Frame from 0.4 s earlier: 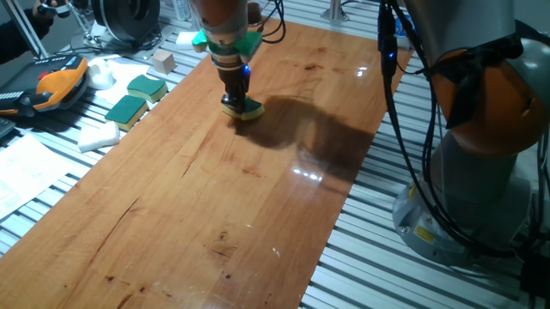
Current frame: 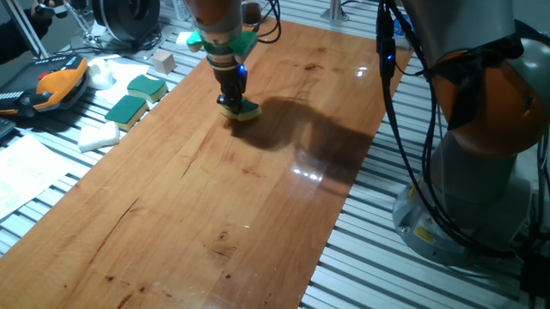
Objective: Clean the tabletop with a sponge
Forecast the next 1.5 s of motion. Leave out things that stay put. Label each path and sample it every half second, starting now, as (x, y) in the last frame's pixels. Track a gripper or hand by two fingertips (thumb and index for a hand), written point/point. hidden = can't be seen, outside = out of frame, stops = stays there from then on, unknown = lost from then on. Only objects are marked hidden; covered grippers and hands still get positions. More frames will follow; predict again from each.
human hand: (48, 9)/(57, 3) (46, 9)/(54, 3) (41, 8)/(49, 2) (36, 6)/(44, 2)
gripper: (236, 112)/(237, 109) (233, 112)/(235, 110) (227, 114)/(232, 108) (218, 111)/(226, 100)

